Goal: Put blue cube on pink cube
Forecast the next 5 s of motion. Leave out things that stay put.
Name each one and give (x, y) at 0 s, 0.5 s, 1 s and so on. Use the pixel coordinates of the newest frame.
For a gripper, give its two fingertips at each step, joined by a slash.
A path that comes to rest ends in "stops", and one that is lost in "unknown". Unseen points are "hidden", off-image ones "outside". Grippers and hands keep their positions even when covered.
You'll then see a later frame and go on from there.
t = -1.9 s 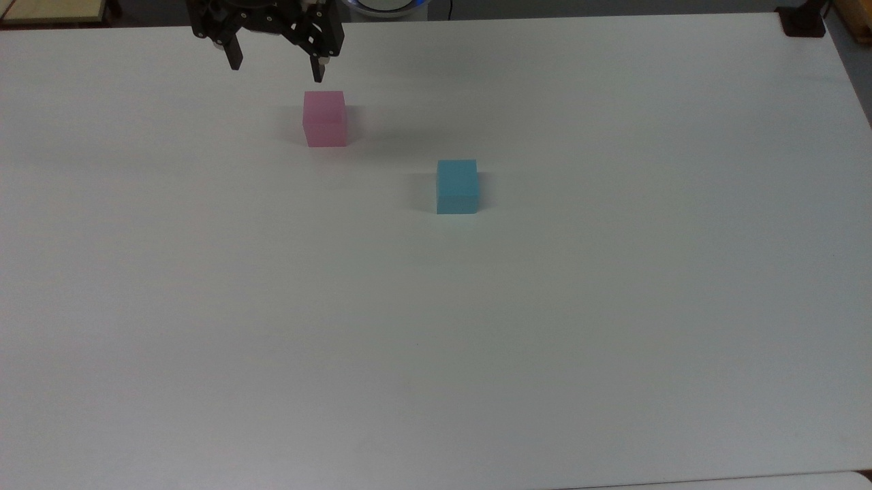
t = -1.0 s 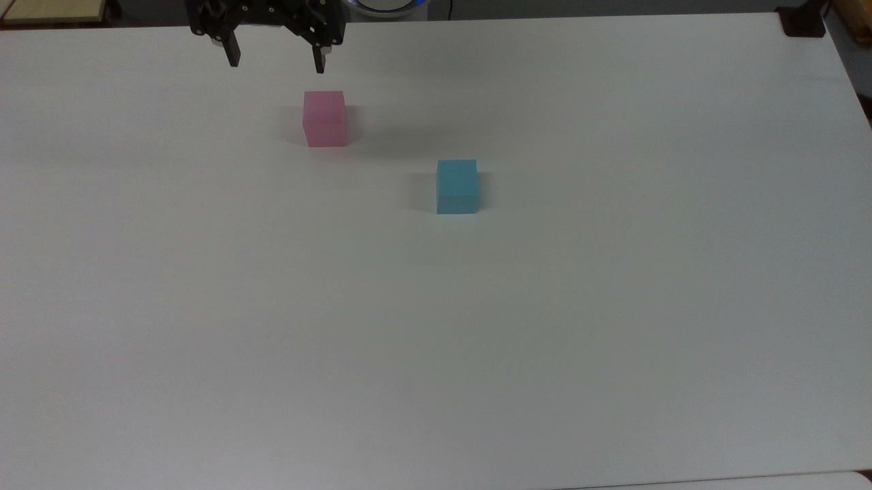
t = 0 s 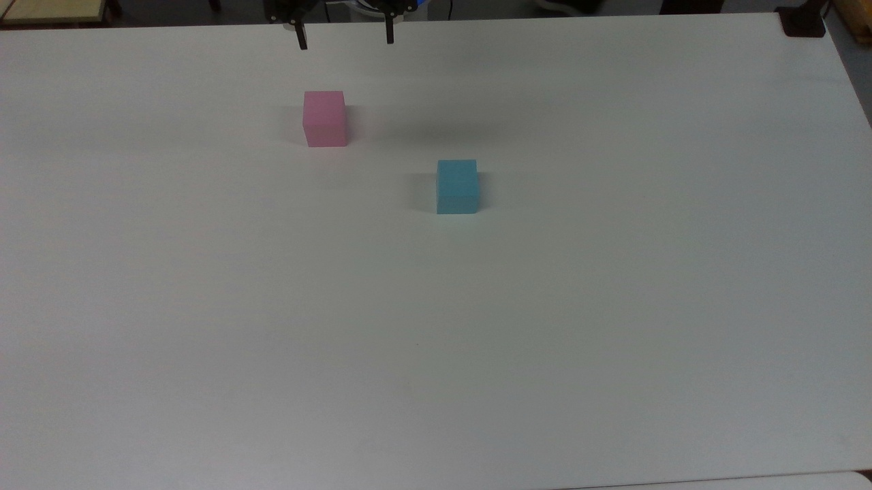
gripper: (308, 48)/(387, 43) (308, 50)/(387, 44) (308, 51)/(386, 46) (311, 54)/(387, 49) (351, 65)/(421, 61) (401, 105)/(466, 104) (415, 136)/(477, 134) (424, 157)/(483, 157) (424, 159)/(483, 160) (426, 168)/(483, 170) (427, 173)/(482, 176)

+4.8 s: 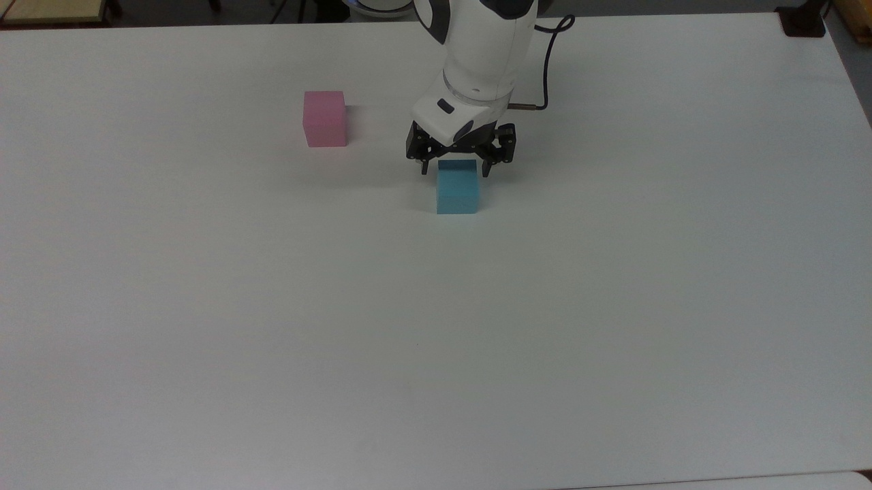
blue cube: (458, 186) (455, 189) (452, 183) (421, 144) (364, 106) (330, 94) stops
gripper: (427, 172)/(484, 174) (437, 178)/(472, 180) (438, 176)/(471, 179) (403, 124)/(439, 130) (349, 89)/(385, 98) (311, 79)/(347, 87) (304, 78)/(338, 84) (305, 78)/(339, 84) (305, 78)/(342, 84) (298, 74)/(349, 82) (268, 47)/(332, 61)

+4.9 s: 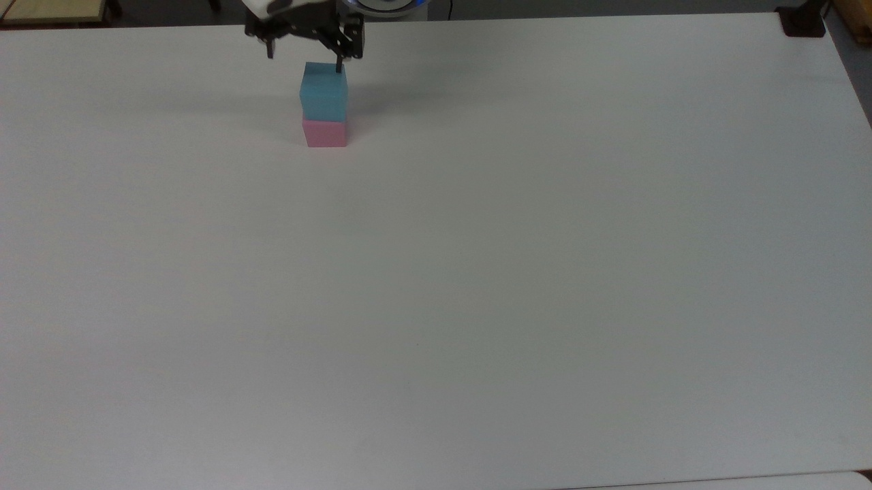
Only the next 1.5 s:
gripper: (275, 57)/(336, 70) outside/(299, 5) (239, 3)/(320, 18) (226, 2)/(306, 17)

